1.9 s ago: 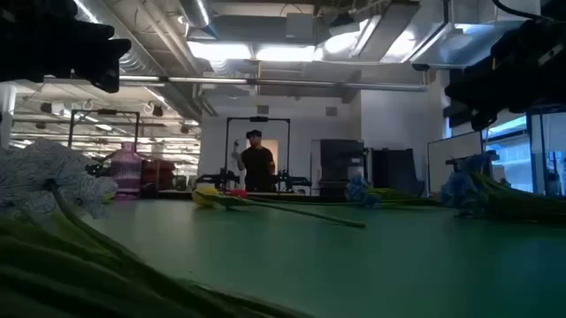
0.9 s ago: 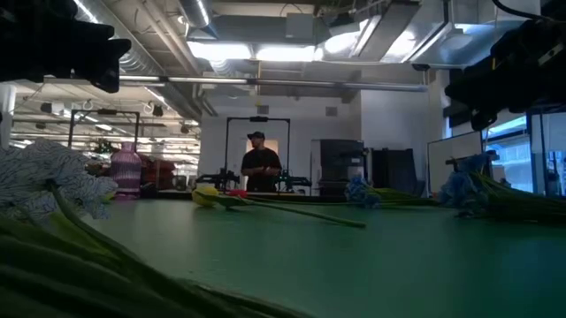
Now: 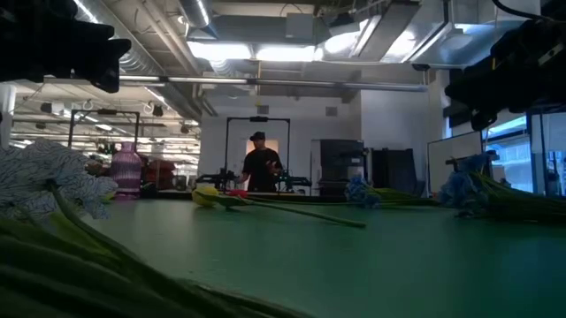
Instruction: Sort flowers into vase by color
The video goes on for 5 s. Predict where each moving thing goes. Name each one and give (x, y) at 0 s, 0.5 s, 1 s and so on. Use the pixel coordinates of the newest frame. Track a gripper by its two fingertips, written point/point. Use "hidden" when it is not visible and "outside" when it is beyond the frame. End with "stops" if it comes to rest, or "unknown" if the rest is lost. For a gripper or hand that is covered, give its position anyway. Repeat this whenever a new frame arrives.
blue flower bunch: (497, 190) (497, 190) (497, 190) (497, 190) (497, 190) (497, 190) (458, 169) (362, 123) (300, 128) (287, 180) (285, 188)
robot's left gripper: (129, 44)/(113, 33) (129, 44)/(113, 33) (129, 44)/(113, 33) (129, 44)/(114, 33) (129, 44)/(113, 33) (129, 43)/(113, 33) (129, 43)/(113, 33) (129, 43)/(113, 33) (127, 22)/(112, 8) outside (167, 47)/(158, 32)
robot's right gripper: (450, 92)/(448, 94) (450, 92)/(448, 94) (456, 47)/(454, 50) (465, 39)/(451, 52) (462, 57)/(453, 80) (509, 183)/(522, 178) (494, 212)/(503, 207) (314, 97)/(315, 98) (282, 141)/(283, 141) (274, 164)/(284, 167) (348, 171)/(362, 166)

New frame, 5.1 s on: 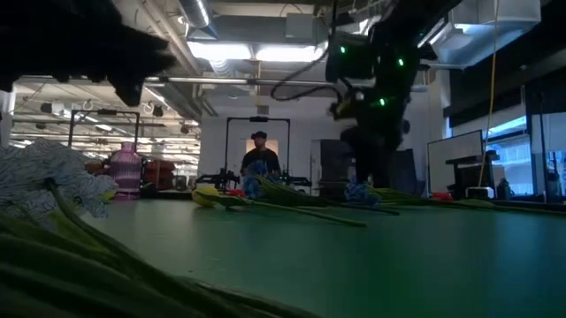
blue flower bunch: (285, 188) (285, 188) (277, 188) (270, 188) (261, 164) (251, 125) (241, 86) (159, 37) (190, 40) (172, 31) (164, 43)
yellow tulip: (252, 204) (252, 204) (252, 204) (252, 204) (243, 182) (227, 144) (212, 106) (137, 60) (124, 128) (140, 198) (140, 198)
robot's left gripper: (181, 64)/(175, 51) (214, 121)/(218, 113) (211, 142)/(217, 134) (233, 155)/(241, 149) (259, 194)/(270, 190) (271, 210)/(280, 208) (258, 108)/(258, 108) (163, 33)/(163, 33) (193, 45)/(193, 45) (160, 33)/(160, 33) (159, 60)/(159, 60)
robot's right gripper: (360, 181)/(373, 173) (317, 186)/(334, 183) (285, 199)/(306, 204) (244, 117)/(260, 139) (325, 83)/(342, 90) (325, 82)/(342, 90) (345, 74)/(359, 79) (348, 58)/(364, 64) (345, 59)/(361, 66) (345, 60)/(361, 65) (338, 69)/(357, 70)

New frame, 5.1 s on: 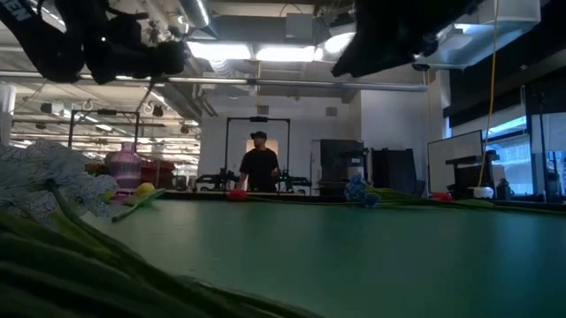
blue flower bunch: (162, 46) (187, 22) (163, 19) (190, 28) (228, 41) (231, 43) (237, 43) (227, 57) (224, 57) (202, 57) (169, 55)
robot's left gripper: (163, 63)/(163, 63) outside outside outside (226, 16)/outside (236, 49)/(229, 33) (237, 38)/(228, 21) (245, 23)/(236, 5) (250, 5)/(249, 4) (177, 31)/(177, 31) (144, 46)/(145, 46)
robot's right gripper: (330, 69)/(350, 72) outside/(227, 29) outside outside/(184, 1) (214, 42)/(215, 45) (215, 65)/(217, 67) (220, 42)/(221, 45) (211, 46)/(213, 48) (215, 38)/(223, 48) outside outside

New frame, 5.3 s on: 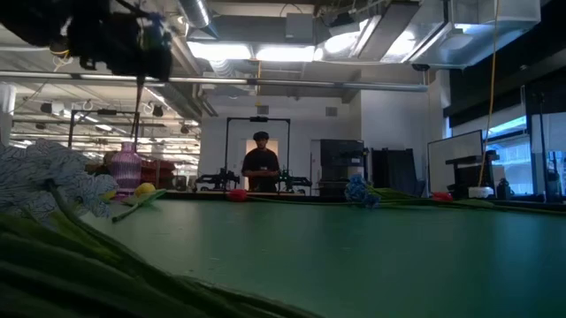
blue flower bunch: (149, 55) (145, 72) (141, 95) (140, 110) stops
blue flower bunch: (380, 193) (380, 193) (380, 193) (380, 193) (380, 193) (380, 193) (387, 187) (357, 141) (260, 58) (206, 21) (222, 41)
robot's left gripper: (147, 73)/(148, 74) (144, 95)/(146, 95) (122, 96)/(132, 99) (95, 112)/(105, 117) (106, 105)/(114, 103) (152, 48)/(149, 32) (169, 35)/(155, 15) (160, 31)/(141, 9) (174, 0)/outside outside outside
robot's right gripper: outside outside (277, 13)/(295, 38) (295, 55)/(311, 71) (344, 128)/(356, 124) (382, 197)/(395, 194) (389, 192)/(390, 192) (365, 131)/(365, 131) outside outside outside

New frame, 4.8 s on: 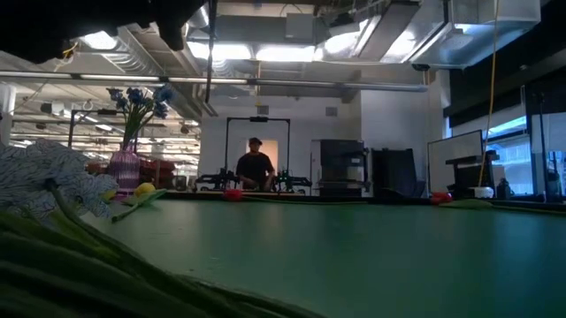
blue flower bunch: (211, 40) (239, 42) (213, 22) (149, 28) (135, 39) (136, 59) (140, 87) (141, 96) (137, 97) stops
robot's left gripper: outside (228, 2)/(227, 1) (214, 2)/(214, 2) (138, 36)/(139, 36) (138, 67)/(138, 67) (137, 81)/(137, 81) (135, 101)/(135, 101) (138, 124)/(140, 124) (129, 123)/(141, 124) (131, 116)/(138, 112) (70, 170)/(77, 170)
robot's right gripper: outside outside outside outside outside outside outside outside outside outside/(299, 10) outside/(300, 12)

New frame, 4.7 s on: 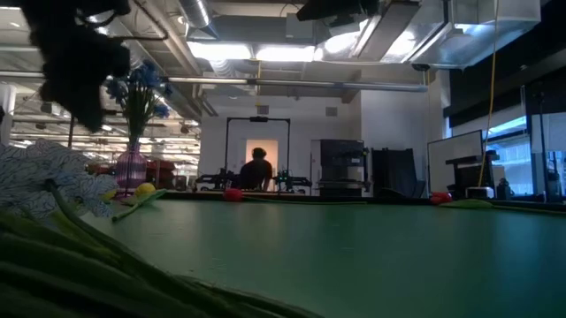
robot's left gripper: (95, 135)/(100, 130) (76, 178)/(85, 180) (102, 180)/(111, 180) (115, 131)/(115, 122) outside outside (15, 142)/(11, 138) (128, 147)/(138, 149) (137, 142)/(145, 142) (130, 124)/(138, 120) (127, 121)/(135, 116)
robot's right gripper: outside/(301, 12) outside/(300, 12) (293, 12)/(311, 32) (295, 13)/(312, 33) (295, 13)/(312, 33) (294, 12)/(312, 32) (290, 17)/(309, 36) (292, 29)/(310, 43) (298, 166)/(313, 161) (346, 191)/(356, 187) (357, 213)/(365, 208)

